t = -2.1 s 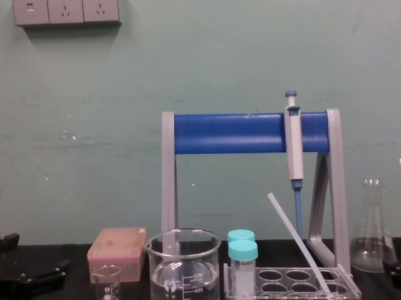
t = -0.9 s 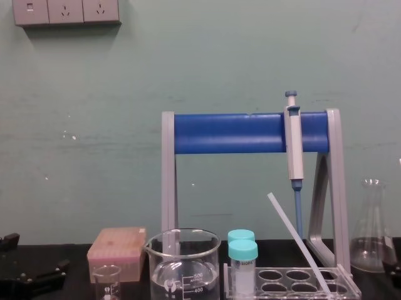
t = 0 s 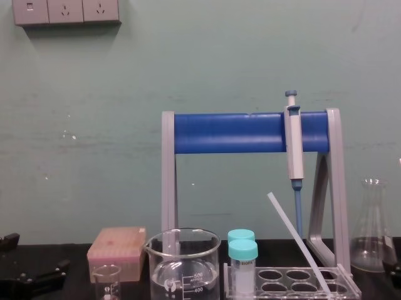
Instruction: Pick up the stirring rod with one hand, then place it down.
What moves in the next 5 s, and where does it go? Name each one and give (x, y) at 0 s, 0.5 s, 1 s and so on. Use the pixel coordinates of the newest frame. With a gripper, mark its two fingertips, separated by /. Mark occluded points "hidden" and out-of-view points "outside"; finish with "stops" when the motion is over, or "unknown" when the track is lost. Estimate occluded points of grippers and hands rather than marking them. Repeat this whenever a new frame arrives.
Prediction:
white stirring rod: (308, 257) (308, 257) (308, 257) (308, 257) (308, 257) (308, 257) (308, 257) (309, 257) (311, 250) (309, 235) (303, 155)
right gripper: (385, 267)/(400, 241) (387, 254)/(400, 230) (338, 225)/(372, 202) (290, 225)/(322, 202) (269, 238)/(298, 217) (264, 234)/(293, 214) (266, 233)/(292, 215) (271, 229)/(287, 218) (277, 219)/(285, 213) (277, 200)/(285, 195) (279, 111)/(286, 109)

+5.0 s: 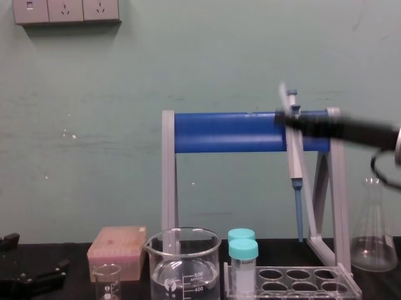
white stirring rod: (301, 161) (324, 111) (334, 147) stops
right gripper: (276, 118)/(284, 116) (306, 67)/(314, 64) (315, 103)/(322, 100) stops

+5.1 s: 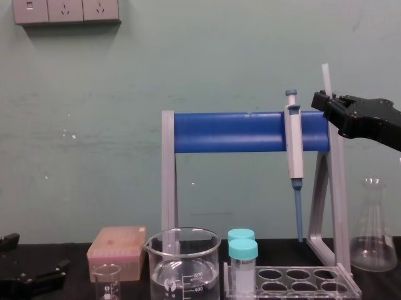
white stirring rod: (334, 144) (328, 157) (328, 174) (330, 188) (328, 204) (320, 221) (315, 243) (313, 250) (311, 255) stops
right gripper: (313, 101)/(321, 97) (307, 113)/(315, 109) (304, 130)/(311, 127) (305, 144)/(312, 141) (302, 160)/(310, 157) (294, 177)/(302, 174) (288, 201)/(296, 198) (284, 207)/(294, 202) (280, 208)/(293, 202) (276, 202)/(298, 193) (290, 155)/(323, 147)

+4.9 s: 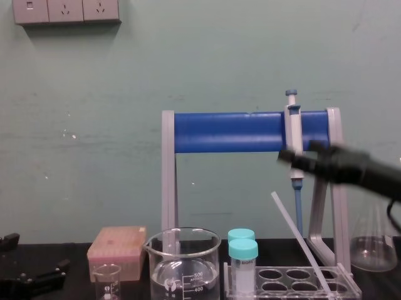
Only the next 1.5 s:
right gripper: (279, 156)/(311, 146) (357, 151)/(399, 150) (367, 226)/(400, 214) (367, 224)/(400, 212)

